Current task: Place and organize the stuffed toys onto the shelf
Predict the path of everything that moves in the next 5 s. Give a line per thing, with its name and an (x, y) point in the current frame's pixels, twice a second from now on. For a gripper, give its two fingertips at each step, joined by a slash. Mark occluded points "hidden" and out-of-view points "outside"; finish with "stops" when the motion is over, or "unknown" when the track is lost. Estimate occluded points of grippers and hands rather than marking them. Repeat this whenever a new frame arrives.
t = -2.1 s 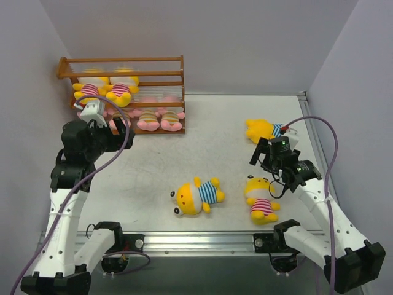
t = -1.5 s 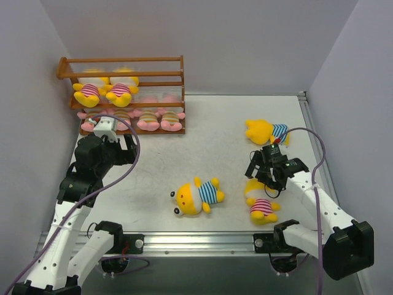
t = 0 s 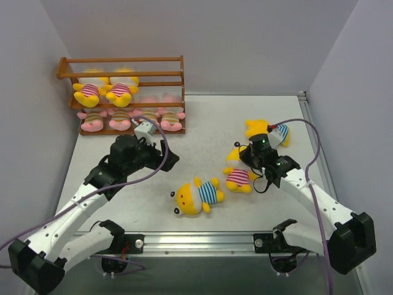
yellow toy with red stripes: (241, 168) (239, 156) (237, 144) (227, 139) (215, 134) (194, 123) (159, 111) (156, 103) (159, 97) (159, 92) (158, 85)
robot's left gripper: (161, 152)/(179, 157) (203, 157)/(219, 164) (216, 157)/(232, 166) (221, 157)/(226, 159) (216, 161)/(217, 161) (185, 139)/(187, 139) (153, 125)/(154, 125) (154, 115)/(155, 115) (156, 106)/(157, 105) (157, 104)/(158, 104) (157, 96)/(157, 95)
robot's right gripper: (241, 154)/(241, 154) (245, 133)/(245, 133) (244, 131)/(244, 132) (241, 132)/(241, 132) (238, 126)/(246, 141) (249, 122)/(265, 134) (251, 125)/(271, 134) (253, 125)/(273, 133) (255, 125)/(276, 133) stops

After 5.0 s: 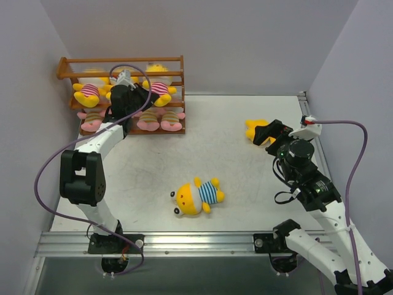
robot's left gripper: (157, 96)/(157, 95) (155, 98)/(159, 95) (150, 99)/(160, 93) (145, 99)/(156, 91) (145, 102)/(155, 94) (135, 108)/(147, 99) (142, 115)/(151, 110) (150, 113)/(156, 111) (152, 107)/(157, 105) (154, 105)/(159, 102) (145, 108)/(157, 102)

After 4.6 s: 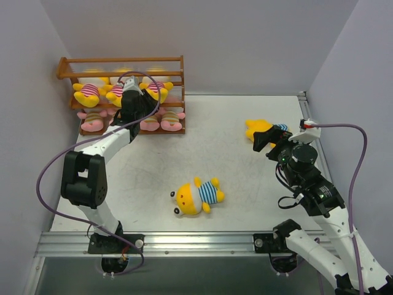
yellow toy with blue stripes: (197, 197) (197, 197) (197, 197) (197, 197) (197, 197) (197, 197) (197, 197) (197, 197) (197, 197) (194, 193) (203, 160)
robot's left gripper: (154, 105)/(159, 102) (141, 107)/(154, 100) (90, 115)/(106, 104) (95, 137)/(111, 126) (107, 144)/(128, 139) (118, 160)/(138, 157) (119, 160)/(139, 157) (120, 160)/(140, 157) (120, 160)/(140, 157) (120, 160)/(140, 157) (127, 156)/(146, 154)
robot's right gripper: (255, 133)/(276, 139) (256, 133)/(277, 139) (256, 136)/(278, 141) (250, 141)/(272, 144) (236, 154)/(256, 155) (210, 175)/(228, 174) (202, 183)/(220, 181) (191, 177)/(208, 165) (184, 204)/(193, 186) (185, 193)/(186, 192) (199, 151)/(200, 151)

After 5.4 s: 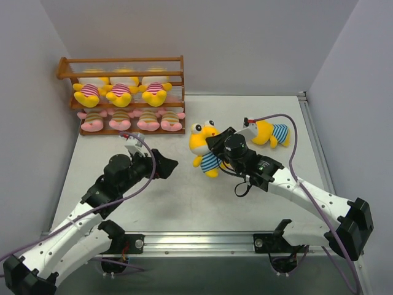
yellow toy with blue stripes: (208, 147) (208, 144) (208, 145) (207, 146) (199, 143) (174, 133) (142, 113) (108, 82) (82, 56) (87, 60) (93, 70)
robot's left gripper: (161, 160)/(177, 161) (189, 164)/(206, 169) (196, 159)/(212, 163) (202, 159)/(207, 160) (199, 158)/(200, 158) (178, 148)/(179, 148) (147, 127)/(147, 127) (116, 92)/(116, 91) (88, 66)/(89, 66) (91, 73)/(91, 73) (96, 80)/(96, 80)
robot's right gripper: (208, 140)/(209, 141) (209, 135)/(210, 136) (210, 137)/(211, 138) (209, 137)/(210, 138) (209, 131)/(221, 143) (229, 131)/(247, 140) (233, 137)/(253, 144) (235, 138)/(256, 144) (230, 142)/(251, 145) (222, 145)/(243, 145) (218, 147)/(239, 147)

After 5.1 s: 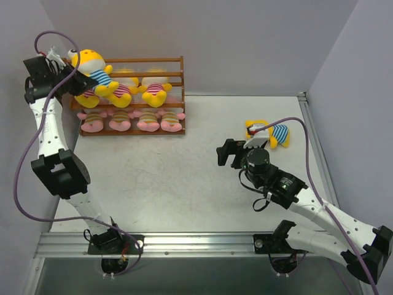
yellow toy with blue stripes: (93, 72) (66, 55) (78, 54) (81, 57) (84, 58) stops
robot's left gripper: (96, 81)/(96, 81) (76, 65)/(77, 64) (89, 58)/(89, 57) (93, 62)/(93, 60) (95, 65)/(94, 59) (97, 68)/(94, 58) (96, 72)/(92, 56) (95, 82)/(91, 62) (58, 86)/(73, 69) (97, 123)/(120, 120) (134, 152)/(154, 156)
robot's right gripper: (218, 147)/(239, 147) (221, 148)/(242, 148) (223, 151)/(244, 150) (223, 151)/(244, 150) (224, 151)/(245, 150) (224, 150)/(246, 150) (225, 151)/(246, 150) (226, 150)/(247, 150) (232, 144)/(254, 146) (250, 121)/(273, 129) (271, 119)/(291, 129)

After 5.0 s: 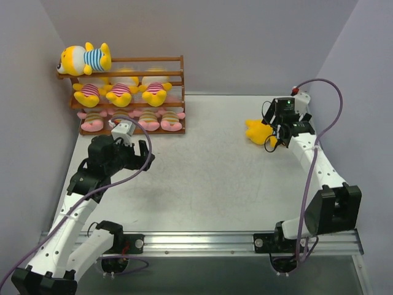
yellow toy with blue stripes: (267, 133) (267, 133) (267, 132) (268, 131) (267, 130) (256, 103) (226, 106) (201, 100) (189, 101) (186, 102) (184, 103)
robot's left gripper: (134, 152)/(154, 156) (125, 153)/(147, 156) (121, 154)/(143, 156) (120, 154)/(142, 156) (120, 154)/(142, 156) (122, 153)/(144, 156) (129, 152)/(149, 152) (147, 149)/(162, 145) (168, 141)/(184, 140) (172, 126)/(186, 126) (173, 122)/(186, 122)
robot's right gripper: (270, 120)/(290, 129) (244, 135)/(263, 133) (247, 142)/(261, 135) (253, 137)/(258, 133) (255, 134)/(255, 133) (249, 105)/(250, 105) (230, 110)/(231, 110) (211, 108)/(211, 108) (202, 109)/(202, 109) (199, 111)/(199, 111) (198, 112)/(198, 112)

